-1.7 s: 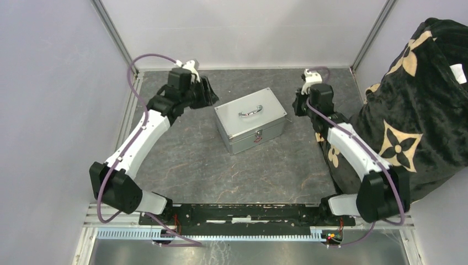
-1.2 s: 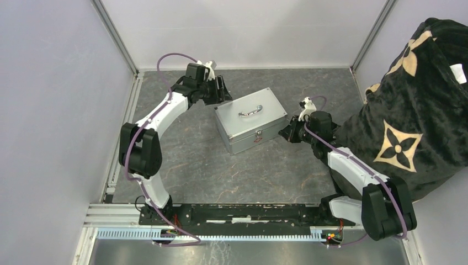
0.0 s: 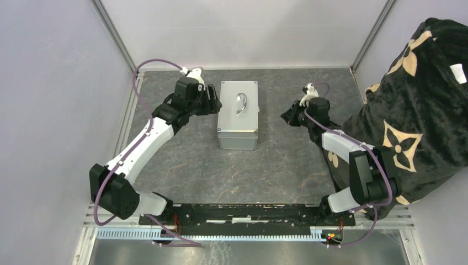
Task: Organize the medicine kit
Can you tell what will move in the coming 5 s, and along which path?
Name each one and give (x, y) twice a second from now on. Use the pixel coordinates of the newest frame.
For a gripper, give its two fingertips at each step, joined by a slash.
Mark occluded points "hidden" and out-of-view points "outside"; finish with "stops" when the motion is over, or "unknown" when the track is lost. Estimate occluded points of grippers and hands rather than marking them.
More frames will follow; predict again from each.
robot's left gripper: (207, 106)/(221, 105) (205, 91)/(220, 89) (209, 89)/(223, 87) (218, 90)/(231, 89) (229, 93)/(241, 93) (232, 99)/(244, 99) stops
robot's right gripper: (281, 115)/(281, 115) (298, 121)/(298, 121) (304, 119)/(304, 119) (296, 115)/(296, 115) (291, 126)/(291, 126) (270, 134)/(270, 134) (265, 125)/(265, 125) (260, 122)/(260, 122) (257, 119)/(257, 119) stops

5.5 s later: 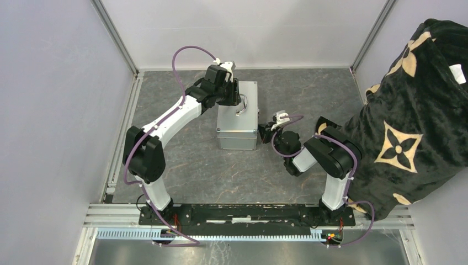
robot's right gripper: (257, 124)/(257, 124) (256, 121)/(256, 121) (256, 117)/(256, 117) (257, 116)/(257, 116) (258, 115)/(258, 115) (259, 112)/(259, 112) (260, 110)/(262, 110) (262, 108)/(262, 109) stops

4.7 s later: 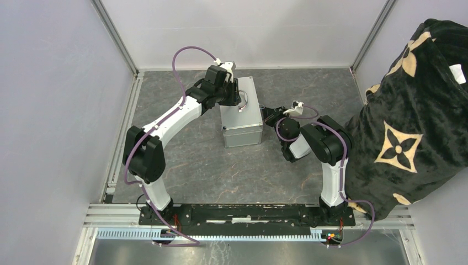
robot's left gripper: (234, 100)/(241, 101) (234, 100)/(241, 101) (231, 101)/(239, 101) (206, 94)/(217, 91) (210, 97)/(220, 94) stops
robot's right gripper: (263, 107)/(264, 107) (261, 105)/(262, 105) (260, 105)/(261, 105) (260, 105)/(260, 105) (259, 105)/(260, 106) (256, 112)/(257, 113) stops

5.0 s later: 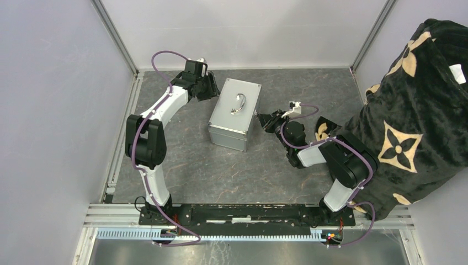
robot's left gripper: (212, 97)/(221, 95) (212, 97)/(221, 95) (212, 98)/(221, 95) (212, 98)/(221, 95) (212, 98)/(221, 95) (213, 98)/(222, 95) (214, 98)/(222, 95) (213, 98)/(222, 96) (202, 88)/(213, 85) (175, 101)/(194, 95) (159, 123)/(180, 115)
robot's right gripper: (257, 114)/(259, 114) (257, 115)/(259, 115) (257, 115)/(259, 115) (257, 114)/(259, 115) (257, 115)/(259, 115) (260, 114)/(262, 114) (259, 115)/(262, 116) (265, 109)/(268, 109) (272, 112)/(276, 112) (289, 115)/(309, 111) (299, 132)/(321, 129)

